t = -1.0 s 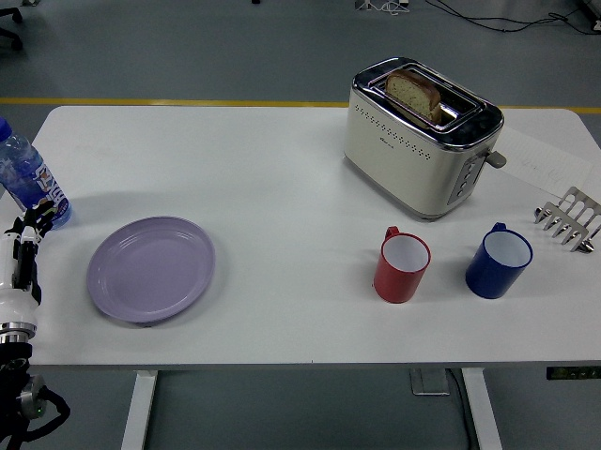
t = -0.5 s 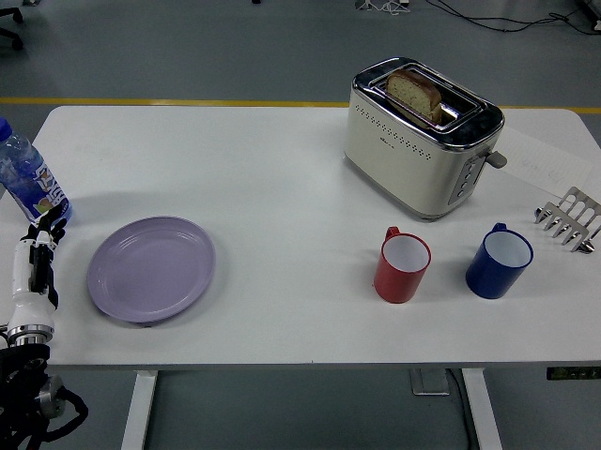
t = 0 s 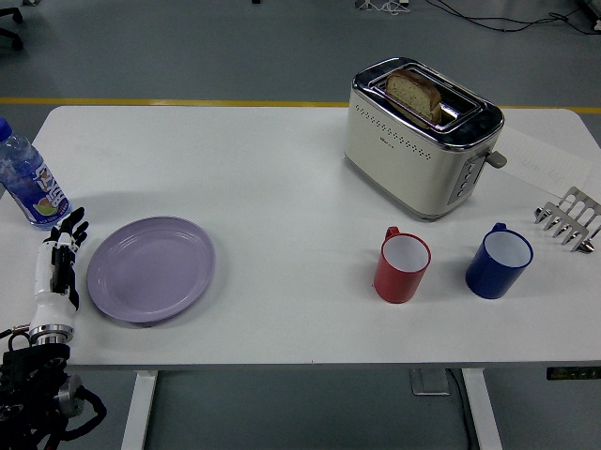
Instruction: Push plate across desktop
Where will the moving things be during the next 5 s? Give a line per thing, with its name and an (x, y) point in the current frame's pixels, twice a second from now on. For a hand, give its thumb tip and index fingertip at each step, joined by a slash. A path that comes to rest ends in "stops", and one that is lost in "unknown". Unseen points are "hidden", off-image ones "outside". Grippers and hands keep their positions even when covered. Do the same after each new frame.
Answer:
purple plate: (150, 269) (156, 268) (177, 262) (206, 259) (242, 264) (282, 278) (310, 293) stops
black and white robot hand: (55, 230)/(82, 209) (73, 228)/(100, 208) (100, 227)/(126, 208) (131, 225)/(158, 207) (168, 226)/(196, 210) (212, 229)/(241, 217) (241, 234)/(273, 225) (222, 219)/(253, 206) (114, 180)/(145, 171) (45, 179)/(78, 172) (26, 193)/(60, 184)

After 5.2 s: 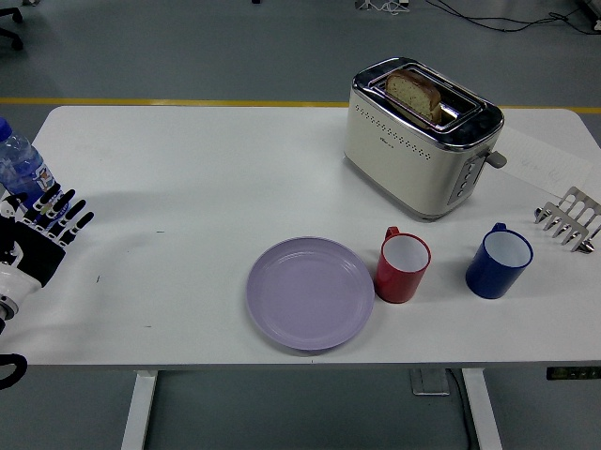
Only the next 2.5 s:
black and white robot hand: (24, 196)/(58, 186) (17, 194)/(52, 184) (13, 194)/(49, 184) (9, 196)/(45, 187) (6, 200)/(43, 191) (6, 201)/(42, 191)

